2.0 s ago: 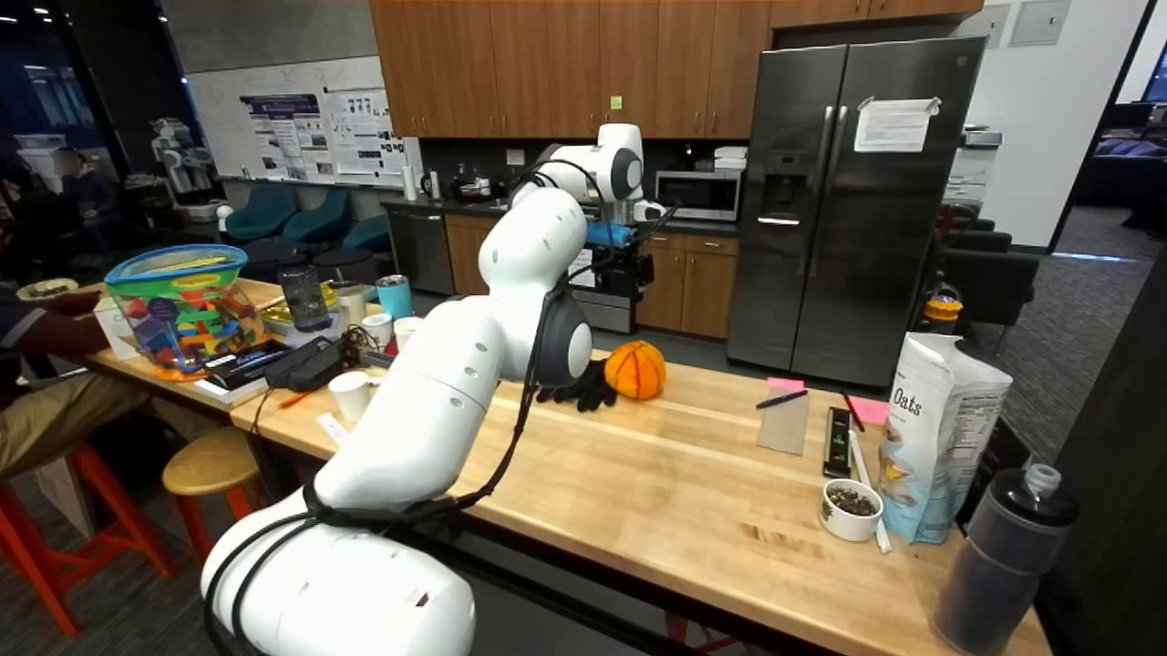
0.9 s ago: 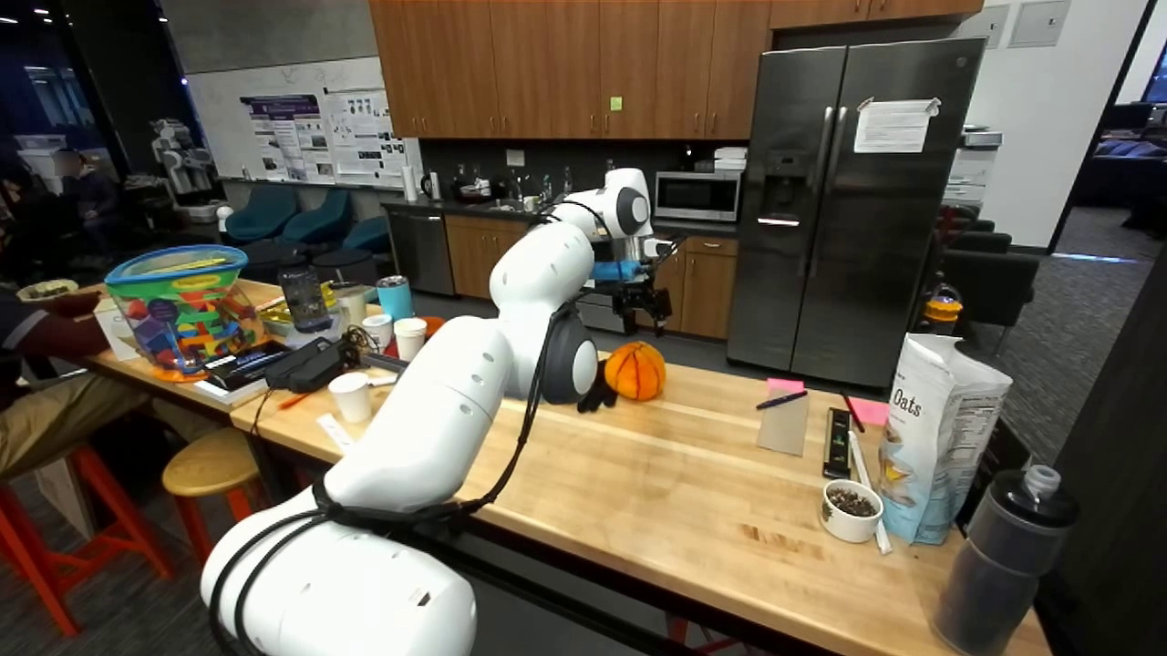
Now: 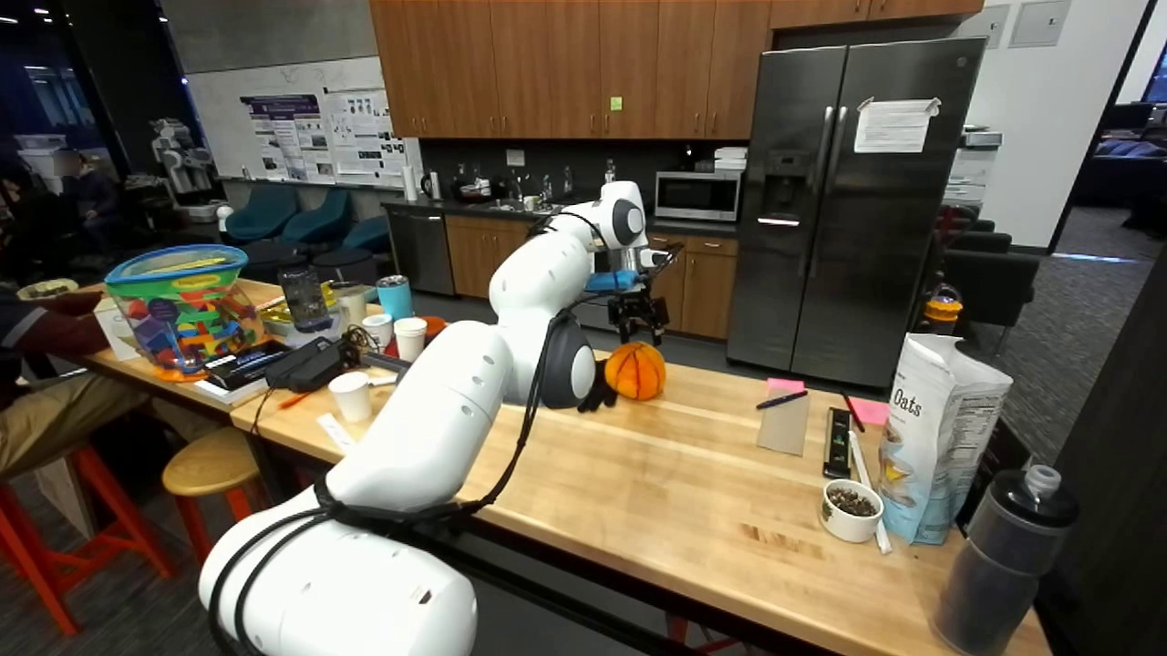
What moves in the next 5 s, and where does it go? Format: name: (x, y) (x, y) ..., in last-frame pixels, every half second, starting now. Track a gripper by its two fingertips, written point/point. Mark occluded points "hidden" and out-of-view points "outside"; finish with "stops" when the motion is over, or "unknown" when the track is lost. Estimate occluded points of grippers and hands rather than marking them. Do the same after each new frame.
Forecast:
orange plush pumpkin: (634, 370) (634, 370) (636, 372) (638, 375) (638, 375) (642, 373) (637, 355) (621, 323) (612, 309) stops
gripper: (657, 345)/(627, 343) (650, 346)/(619, 341) (652, 358)/(620, 351) (650, 368)/(624, 362) (641, 368)/(632, 366) (640, 366)/(636, 365) (640, 348)/(636, 347) (614, 312)/(609, 313) (605, 294)/(600, 295) stops

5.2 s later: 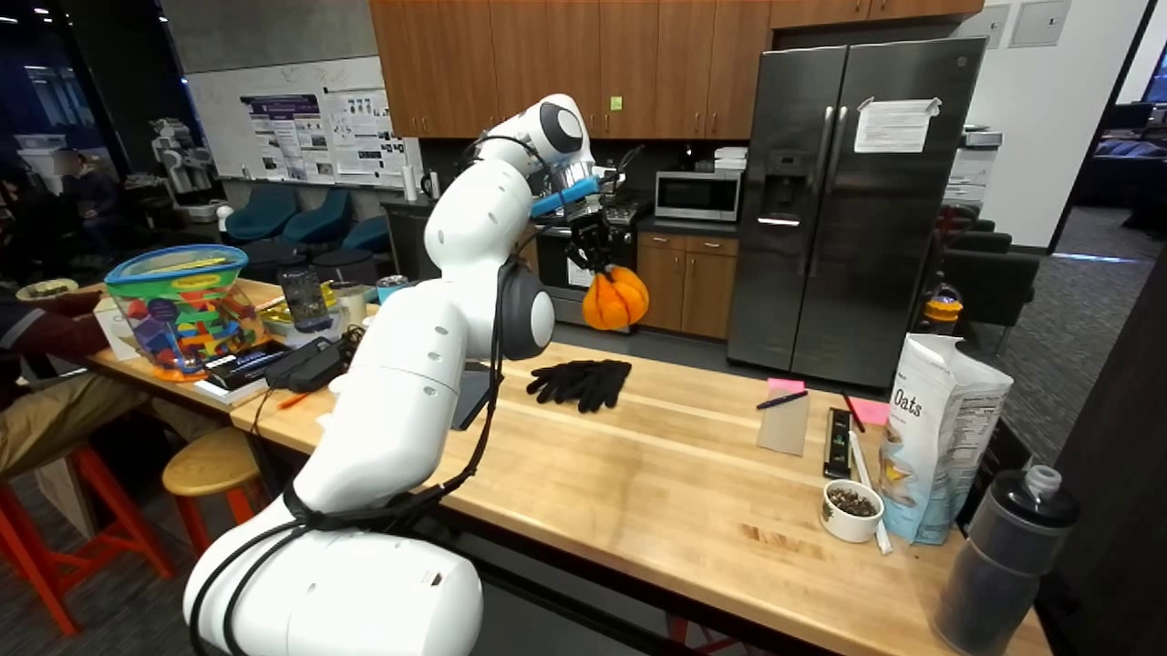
orange plush pumpkin: (616, 299) (603, 262) (573, 227) (548, 206) (529, 177) (510, 150) (492, 133) (486, 126) (502, 154) (522, 198) (534, 251)
gripper: (609, 286)/(604, 287) (599, 249)/(595, 252) (569, 213)/(565, 216) (542, 192)/(539, 196) (526, 163)/(524, 168) (503, 131)/(501, 137) (484, 122)/(480, 127) (481, 118)/(476, 120) (495, 130)/(490, 130) (527, 193)/(522, 192) (549, 259)/(544, 258)

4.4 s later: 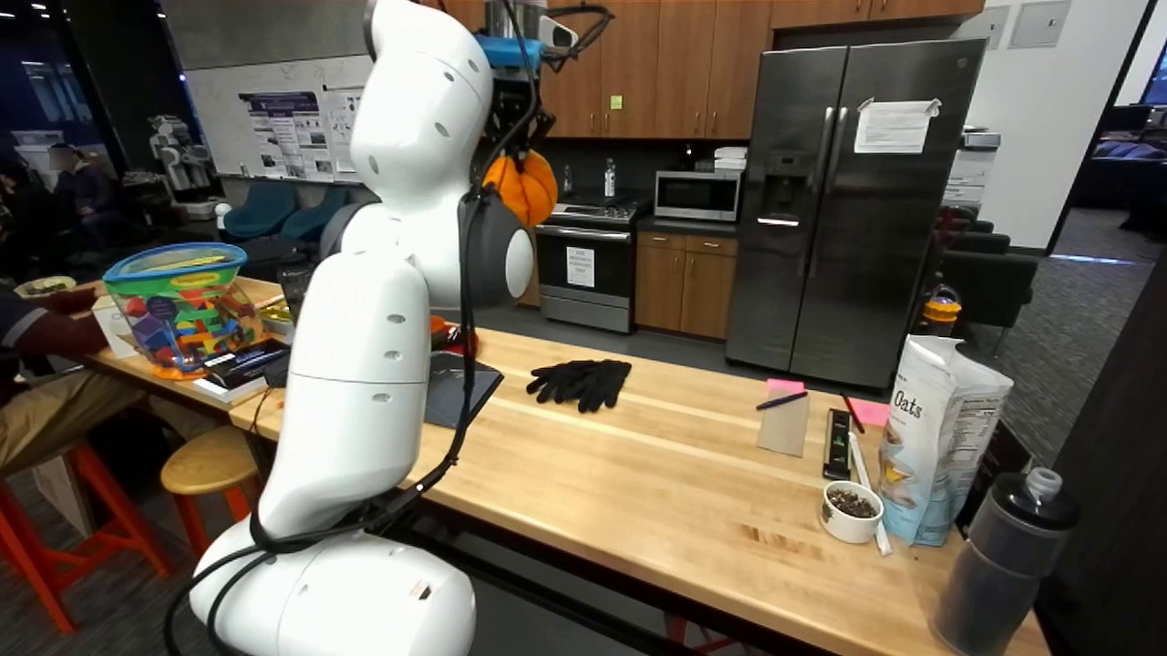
orange plush pumpkin: (520, 188) (531, 240) (539, 287) (528, 299) (520, 318) (511, 328) (511, 326) (517, 326) (515, 335) (495, 338) (477, 347)
gripper: (518, 177)/(513, 176) (547, 251)/(541, 250) (542, 271)/(536, 270) (532, 281)/(526, 280) (524, 304)/(519, 304) (511, 315)/(505, 315) (511, 313)/(506, 314) (532, 308)/(528, 309) (528, 322)/(524, 323) (500, 324)/(496, 325) (481, 334)/(477, 336)

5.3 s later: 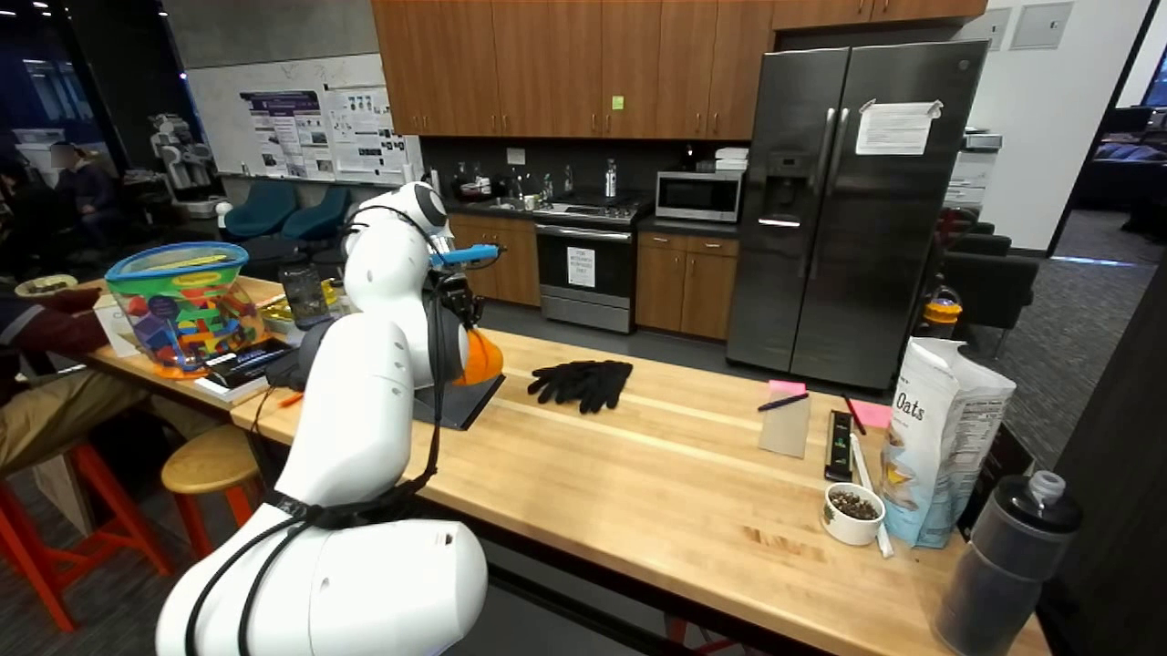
orange plush pumpkin: (470, 355) (460, 364) (458, 364) (457, 359) (456, 359) (449, 365) (454, 379) stops
gripper: (475, 343)/(471, 344) (465, 352)/(461, 353) (462, 351)/(459, 352) (465, 347)/(462, 348) (462, 348)/(459, 349) (454, 348)/(452, 349) (460, 343)/(450, 347) (468, 329)/(446, 339) (489, 308)/(465, 323) (516, 289)/(488, 305) (544, 298)/(511, 311)

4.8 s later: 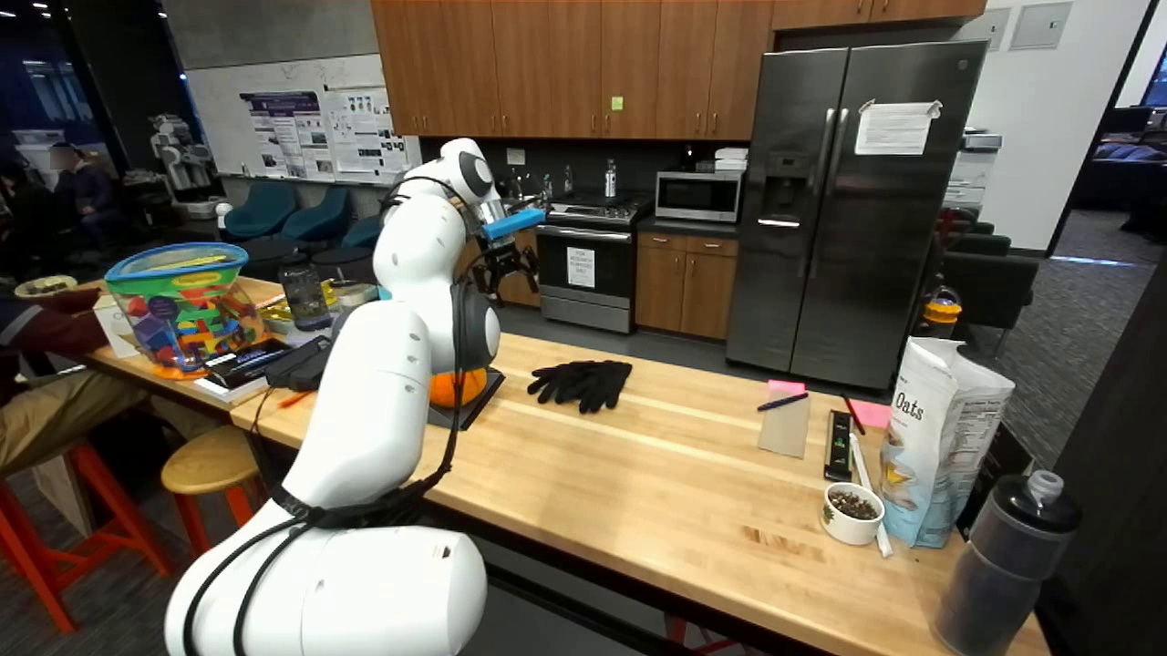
gripper: (535, 292)/(504, 307) (547, 309)/(512, 318) (548, 330)/(509, 335) (550, 348)/(517, 350) (536, 365)/(526, 366) (516, 373)/(516, 373) (510, 373)/(510, 373) (507, 377)/(507, 377) (493, 383)/(492, 383) (470, 385)/(470, 385) (459, 385)/(459, 385)

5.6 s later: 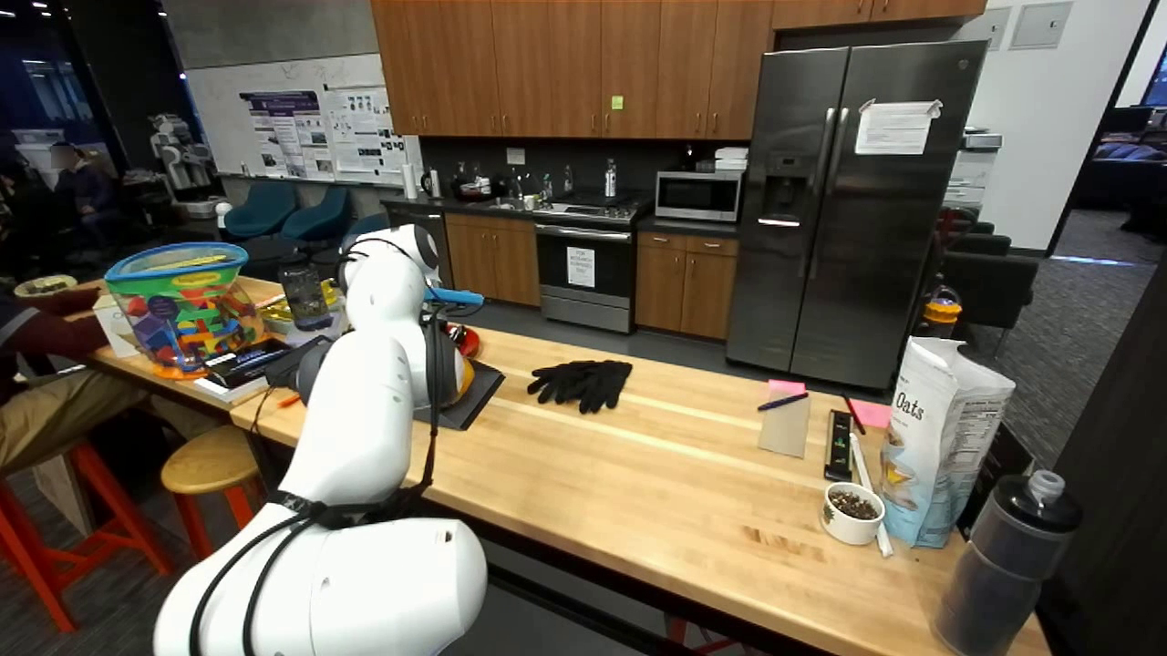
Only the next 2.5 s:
orange plush pumpkin: (441, 377) (423, 379) stops
gripper: (445, 385)/(444, 385) (417, 386)/(417, 386) (404, 376)/(404, 376) (434, 340)/(433, 340) (463, 299)/(462, 300) (525, 275)/(524, 276)

